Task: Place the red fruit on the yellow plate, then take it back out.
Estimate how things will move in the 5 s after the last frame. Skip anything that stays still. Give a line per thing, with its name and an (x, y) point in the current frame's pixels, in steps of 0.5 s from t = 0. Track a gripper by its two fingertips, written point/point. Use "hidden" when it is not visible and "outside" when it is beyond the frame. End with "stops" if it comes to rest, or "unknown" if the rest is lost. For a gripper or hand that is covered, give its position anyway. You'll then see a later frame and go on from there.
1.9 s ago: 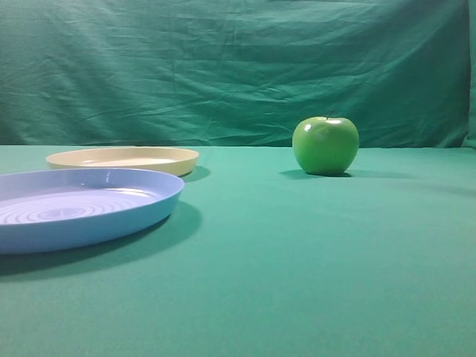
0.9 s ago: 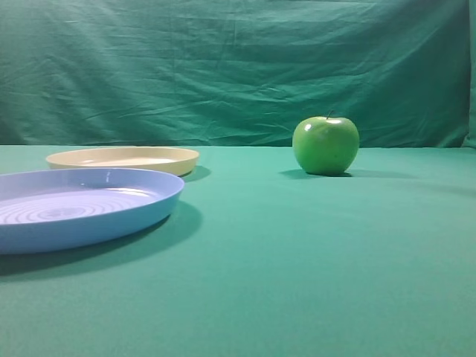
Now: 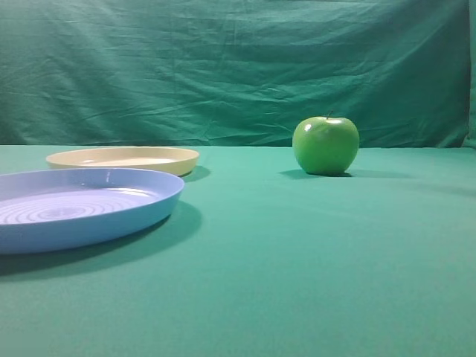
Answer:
red fruit: hidden hidden hidden hidden (461, 137) (296, 30) (159, 78) (135, 146) (128, 147) (123, 148) (123, 148)
black robot gripper: outside outside outside outside (460, 142)/(473, 135) (285, 31)/(303, 24) (148, 80)/(174, 71) (125, 152)/(148, 143) (121, 83)/(157, 81) (127, 17)/(163, 22) outside

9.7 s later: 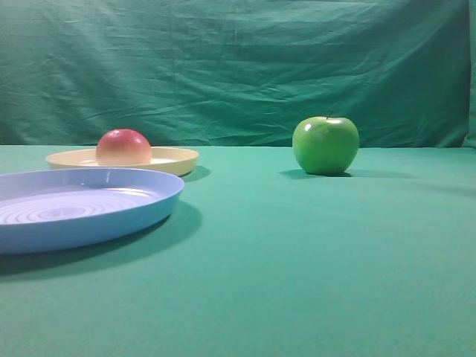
red fruit: (123, 148) (123, 148) (123, 148) (123, 148) (123, 148) (123, 148) (123, 132) (123, 107) hidden hidden hidden
black robot gripper: outside outside outside (191, 35)/(202, 42) (135, 67)/(173, 73) (96, 109)/(153, 109) (100, 114)/(146, 109) (110, 100)/(138, 94) outside outside outside

